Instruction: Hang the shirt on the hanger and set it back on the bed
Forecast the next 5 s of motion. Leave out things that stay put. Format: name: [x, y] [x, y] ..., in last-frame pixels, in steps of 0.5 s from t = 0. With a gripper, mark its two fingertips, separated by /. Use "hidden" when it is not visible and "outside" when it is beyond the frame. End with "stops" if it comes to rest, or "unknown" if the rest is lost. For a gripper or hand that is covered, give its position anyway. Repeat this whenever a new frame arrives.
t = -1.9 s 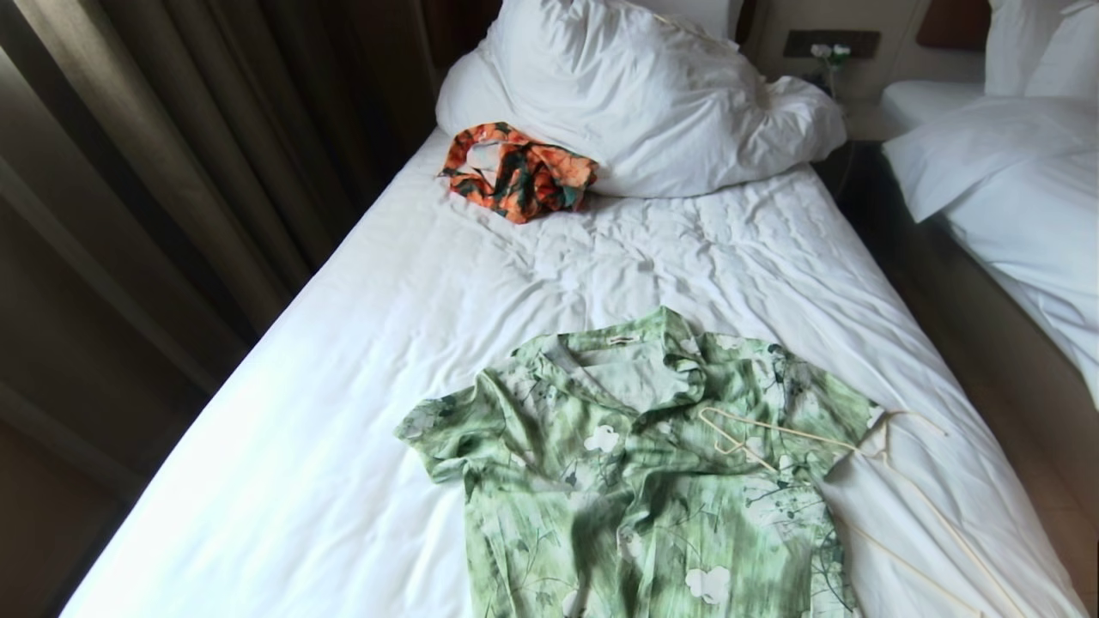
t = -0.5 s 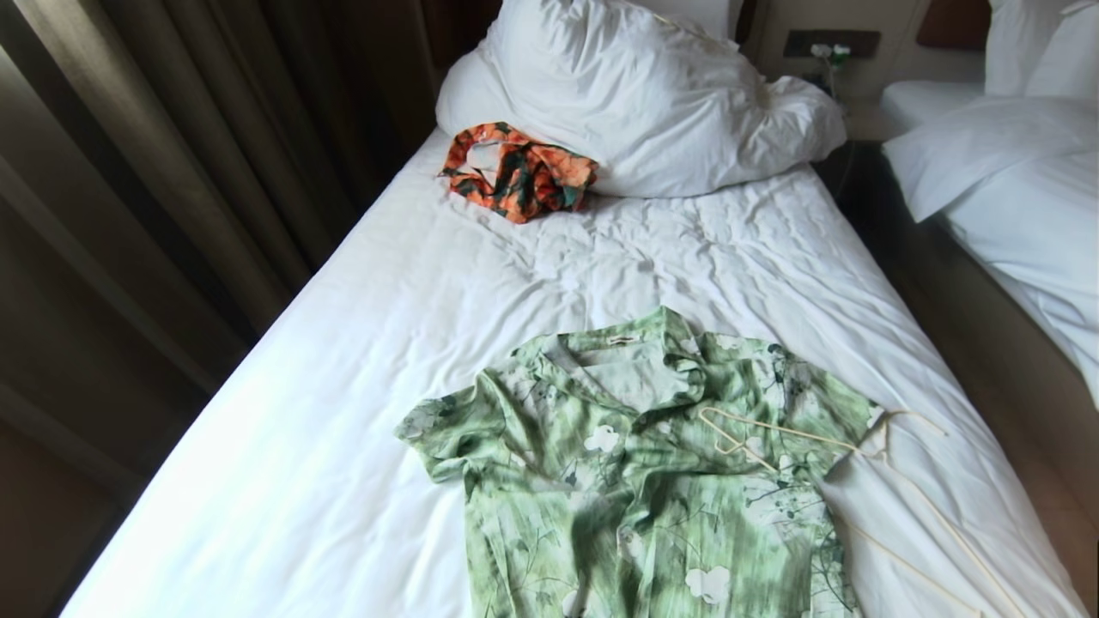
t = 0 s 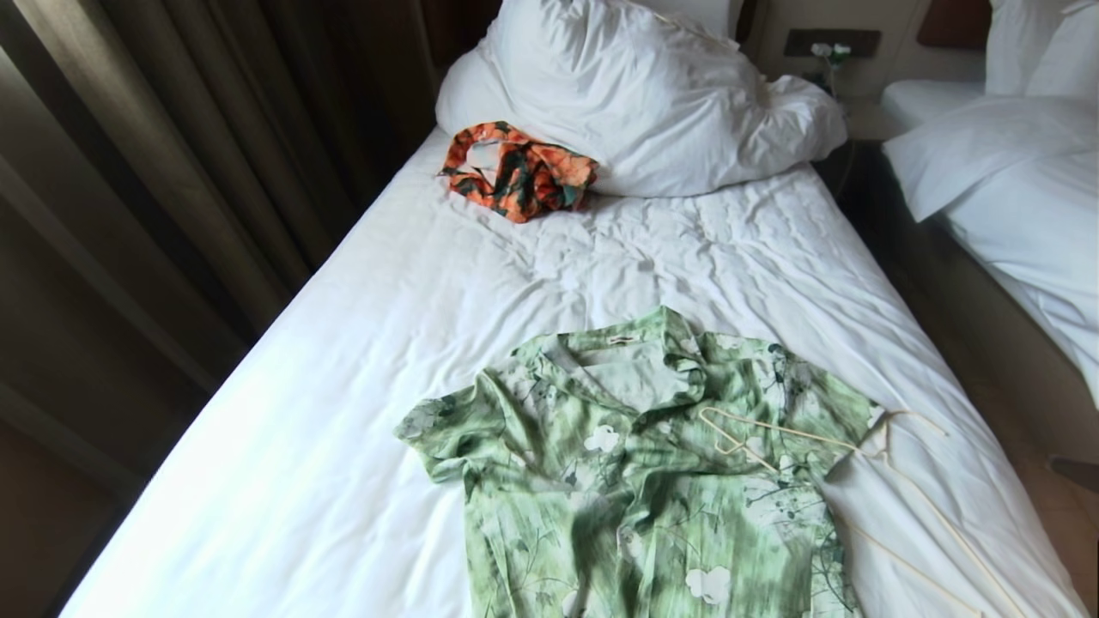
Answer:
cream wire hanger: [872, 501] [872, 501] [872, 501] [872, 501] [872, 501] [871, 501] [869, 500] [868, 498] [868, 496] [869, 493] [882, 471]
robot's right gripper: [1040, 454]/[1042, 455] [954, 470]/[955, 471] [960, 514]/[984, 534] [941, 515]/[960, 534] [934, 520]/[954, 537] [915, 516]/[925, 528] [906, 519]/[912, 524] [884, 521]/[890, 523] [883, 524]/[885, 524] [897, 515]/[897, 514] [916, 479]/[916, 478]

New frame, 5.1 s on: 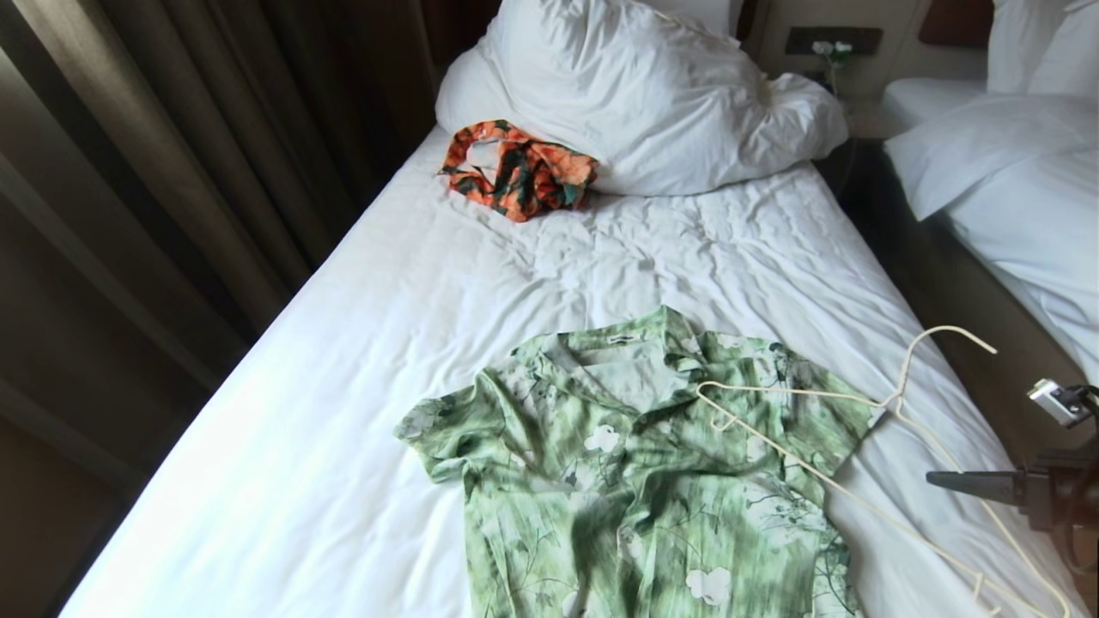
cream wire hanger: [884, 467] [883, 404] [867, 342] [909, 333] [924, 331] [891, 341] [861, 337] [857, 320] [881, 292] [903, 282] [903, 285]
robot's left gripper: outside outside outside outside outside outside outside [76, 608]/[78, 609] [334, 497]/[335, 497] [519, 394]/[520, 394] [559, 393]/[578, 392]
robot's right gripper: [918, 471]/[918, 471] [910, 408]/[911, 406] [901, 339]/[901, 337] [966, 327]/[965, 325] [980, 327]/[979, 325] [944, 334]/[943, 332] [904, 327]/[902, 325] [902, 311]/[901, 310] [929, 280]/[927, 279] [955, 269]/[954, 268] [955, 271]/[954, 270]

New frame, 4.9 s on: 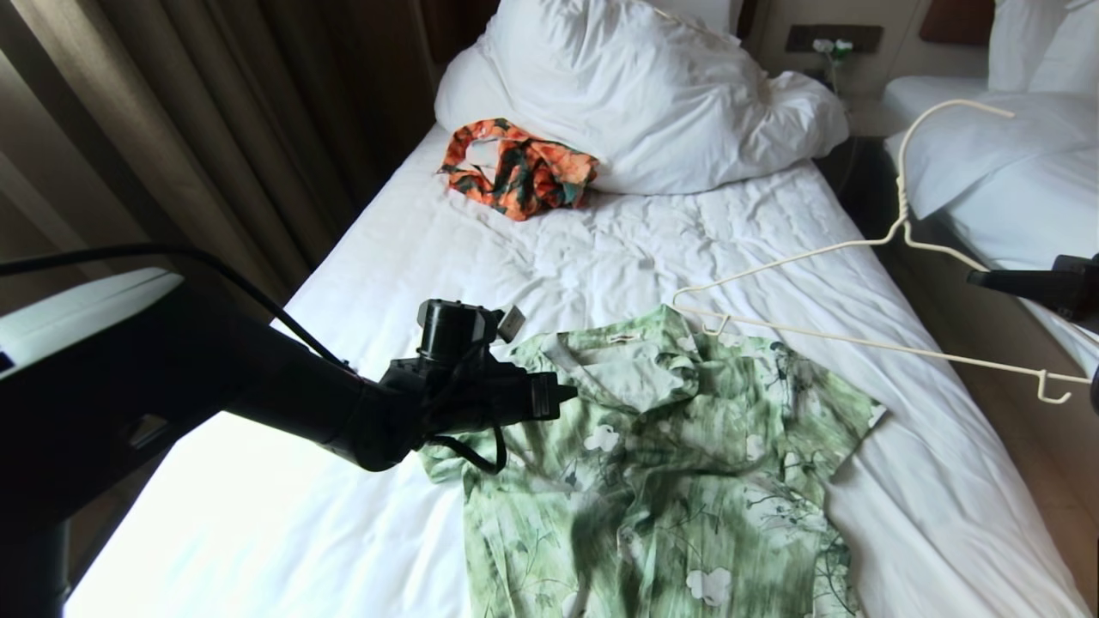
cream wire hanger: [903, 285] [903, 287] [895, 287] [893, 287] [888, 288] [867, 296] [816, 301] [775, 304] [787, 307] [787, 314] [768, 312]
robot's left gripper: [559, 393]/[573, 393] [537, 387]/[576, 383] [529, 378]/[577, 372] [547, 367]/[597, 359] [560, 360]/[592, 354] [573, 348]/[574, 348] [585, 341]/[586, 341] [604, 321]/[605, 321] [591, 327]/[592, 326] [577, 307]/[578, 307] [610, 310]/[611, 310]
robot's right gripper: [955, 271]/[954, 270] [953, 273]/[951, 273] [944, 275]/[943, 274] [944, 273]/[943, 272] [940, 273]/[938, 273] [919, 283]/[918, 283] [863, 293]/[861, 293] [809, 295]/[808, 295] [823, 296]/[822, 295] [826, 305]/[826, 305] [811, 304]/[811, 303]

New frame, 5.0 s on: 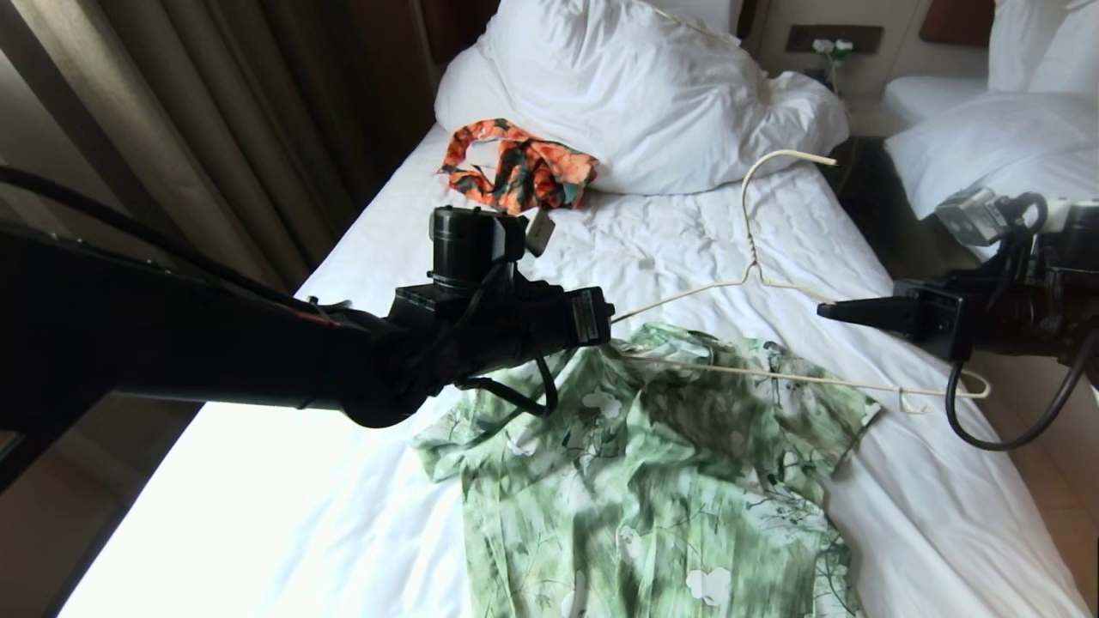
cream wire hanger: [768, 312] [745, 309] [725, 312] [704, 315] [687, 318] [685, 324] [683, 332] [688, 335] [692, 332] [689, 333] [673, 346]
robot's left gripper: [610, 310]/[611, 310] [672, 294]/[674, 294] [754, 288]/[756, 288] [795, 302]/[797, 302] [791, 336]/[835, 342] [811, 419]/[948, 467] [808, 472]/[967, 533] [751, 371]/[912, 400] [700, 408]/[850, 448] [686, 411]/[763, 432] [603, 428]/[605, 428]
robot's right gripper: [811, 304]/[811, 303] [787, 303]/[786, 302] [763, 306]/[761, 304] [753, 318]/[751, 317] [745, 324]/[743, 322] [745, 322]/[742, 320] [738, 333]/[736, 331] [743, 329]/[742, 327] [747, 325]/[745, 323] [745, 329]/[743, 327] [722, 352]/[720, 350]

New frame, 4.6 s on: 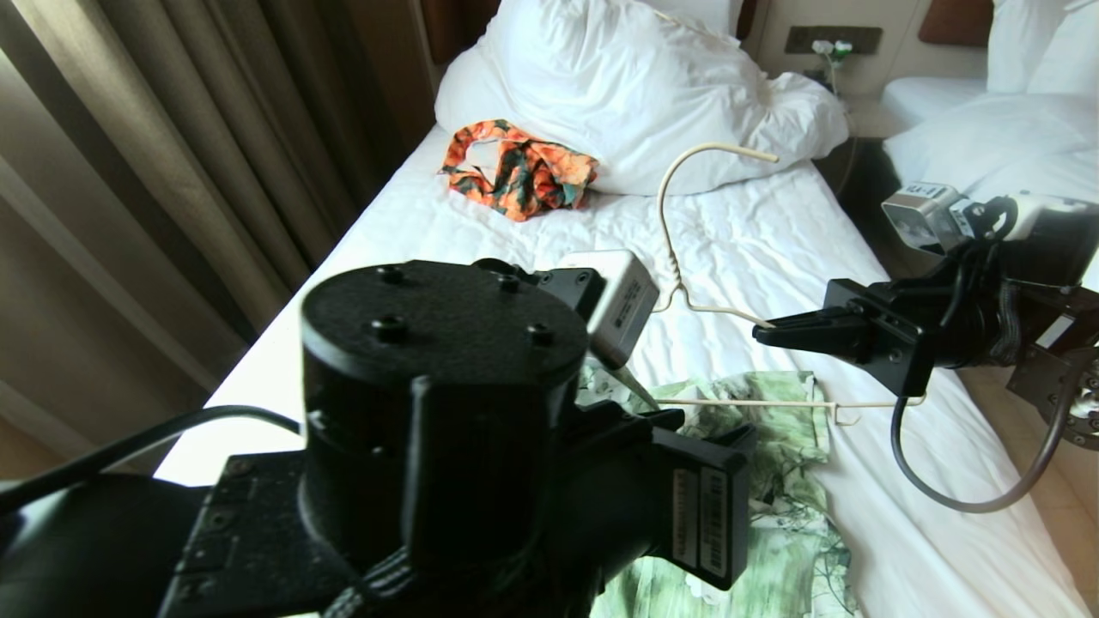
cream wire hanger: [689, 333] [669, 349] [650, 366] [632, 381] [629, 374] [630, 369] [631, 363] [636, 361] [651, 356] [658, 342] [647, 320]
robot's left gripper: [682, 414]/[740, 430] [563, 420]/[565, 420] [407, 448]/[409, 449] [386, 496]/[387, 497] [416, 417]/[461, 463] [413, 368]/[477, 432] [469, 372]/[538, 445] [521, 363]/[574, 412] [557, 388]/[567, 397] [572, 386]/[577, 390] [582, 382]/[588, 386]
robot's right gripper: [744, 330]/[743, 328] [715, 359]/[713, 357] [697, 388]/[695, 386] [692, 394]/[690, 392] [690, 389]/[688, 387] [694, 385]/[692, 383] [694, 380]/[692, 378] [700, 369]/[698, 367] [708, 346]/[707, 345] [722, 310]/[721, 309] [786, 261]/[749, 257]

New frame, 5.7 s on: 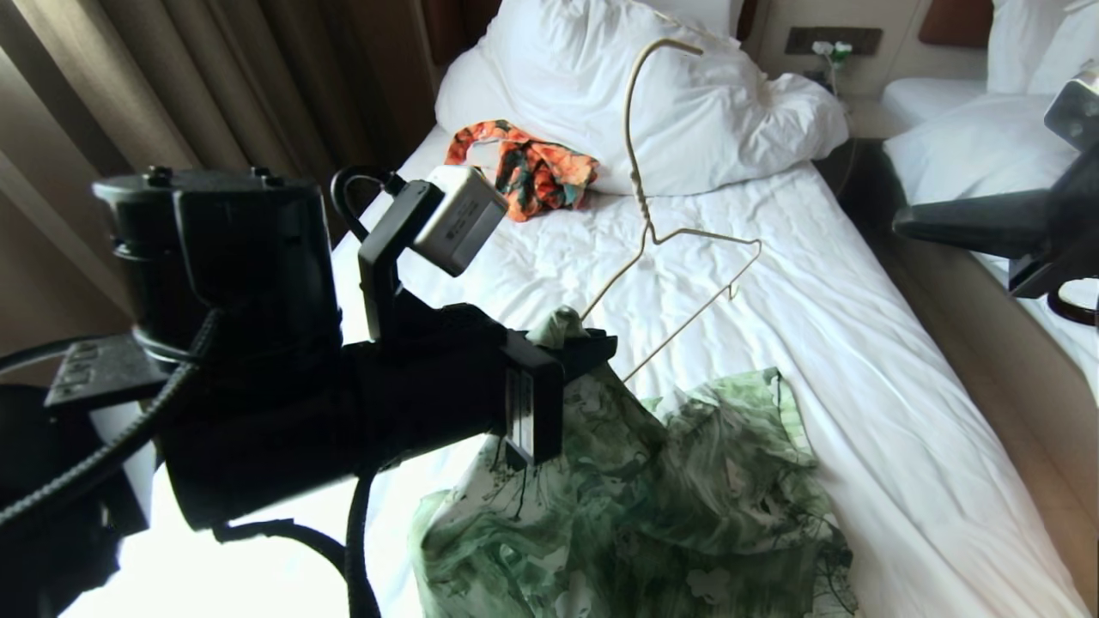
cream wire hanger: [632, 292] [637, 264] [647, 251] stops
robot's left gripper: [602, 338]/[609, 342] [605, 317]/[612, 321] [609, 310]/[617, 314] [610, 307]/[618, 311] [606, 303]/[614, 306] [604, 303]/[612, 306] [604, 305]/[612, 309] [607, 309]/[615, 312] [611, 309]/[619, 313] [612, 300]/[620, 304] [611, 300]/[618, 303]
robot's right gripper: [884, 210]/[883, 212] [860, 318]/[860, 319] [779, 370]/[788, 377] [691, 360]/[721, 401] [657, 362]/[699, 419] [642, 345]/[685, 408] [636, 335]/[680, 400] [614, 327]/[660, 389] [612, 337]/[660, 396] [601, 350]/[652, 406] [607, 355]/[640, 391]

